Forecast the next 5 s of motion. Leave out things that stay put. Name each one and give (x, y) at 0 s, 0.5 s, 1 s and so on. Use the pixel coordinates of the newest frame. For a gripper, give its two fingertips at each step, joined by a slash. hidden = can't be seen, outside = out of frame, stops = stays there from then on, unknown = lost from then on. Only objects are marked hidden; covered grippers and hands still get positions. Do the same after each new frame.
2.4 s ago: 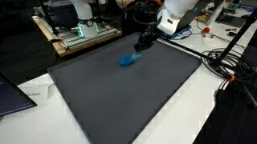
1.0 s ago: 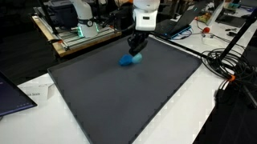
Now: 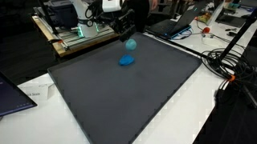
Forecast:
light blue plastic spoon: (130, 44) (125, 47) (126, 52) (125, 54) (124, 56) (122, 58) (122, 55) (121, 53) stops
gripper: (123, 37)/(129, 32) (117, 40)/(123, 36) (117, 45)/(123, 40) (117, 49)/(123, 45) (115, 51)/(122, 48) (115, 50)/(121, 46) (115, 47)/(121, 44) (114, 45)/(120, 42) (114, 44)/(120, 40) (114, 44)/(120, 41) (116, 46)/(122, 42)

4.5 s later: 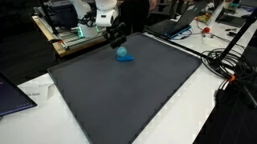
light blue plastic spoon: (121, 51) (123, 52) (124, 52) (126, 53) (127, 54) (128, 55) (129, 56) (130, 57) (131, 58) (133, 59) (134, 59)
large blue dough lump: (125, 58) (125, 58) (125, 59) (126, 59) (126, 59) (127, 60) (127, 60) (128, 60) stops
gripper: (114, 44)/(120, 41) (116, 46)/(122, 42) (119, 47)/(125, 44) (122, 49)/(127, 45) (124, 50)/(129, 46) (125, 51)/(131, 48) (126, 52)/(132, 48) (127, 53)/(132, 49) (127, 53)/(133, 50) (128, 54)/(134, 50) (129, 54)/(135, 51)

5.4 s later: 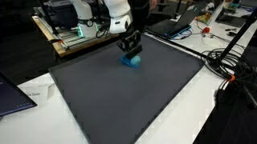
light blue plastic spoon: (135, 60) (137, 62) (140, 66) (142, 67) (142, 66) (140, 61) (139, 55) (138, 50) (139, 48) (140, 49) (143, 49)
small blue dough piece: (135, 66) (137, 67) (141, 72) stops
gripper: (130, 55)/(136, 51) (131, 55)/(137, 51) (133, 58)/(139, 54) (134, 60)/(140, 55) (133, 58)/(140, 54) (132, 53)/(139, 48) (130, 45)/(137, 41) (131, 40)/(138, 37) (132, 38)/(139, 35) (133, 39)/(140, 36) (137, 39)/(145, 36)

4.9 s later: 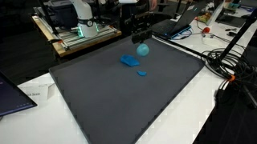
light blue plastic spoon: (143, 49) (144, 48) (144, 53) (145, 58) (145, 64) (143, 71) (140, 75) (136, 74) (134, 68) (133, 63) (132, 60)
gripper: (137, 39)/(145, 36) (139, 38)/(147, 36) (140, 43)/(148, 41) (136, 49)/(146, 47) (136, 55)/(145, 53) (133, 63)/(143, 62) (130, 69)/(139, 68) (126, 69)/(135, 68) (124, 62)/(132, 60) (122, 56)/(130, 53) (122, 52)/(130, 49)

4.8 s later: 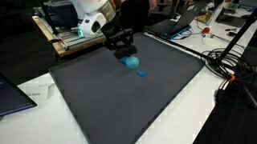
light blue plastic spoon: (132, 61) (132, 57) (133, 53) (135, 50) (135, 49) (137, 48) (140, 45) (142, 43) (143, 41) stops
gripper: (121, 54)/(129, 51) (122, 48)/(130, 46) (121, 43)/(129, 41) (126, 38)/(134, 37) (129, 36)/(137, 35) (133, 33)/(141, 32) (136, 31)/(145, 30) (139, 29)/(147, 28) (139, 26)/(146, 26) (141, 25)/(148, 25) (142, 25)/(148, 25)

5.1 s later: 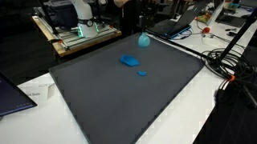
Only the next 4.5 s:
light blue plastic spoon: (144, 40) (142, 40) (142, 40) (145, 43) (145, 44) (148, 45) (152, 46) (155, 47) (157, 49) (157, 51)
gripper: (143, 24)/(149, 25) (143, 25)/(147, 26) (144, 26)/(148, 28) (148, 29)/(150, 32) (149, 31)/(151, 33) (151, 31)/(152, 33) (158, 33)/(157, 34) (161, 35)/(159, 35) (163, 38)/(161, 36) (162, 40)/(162, 38)

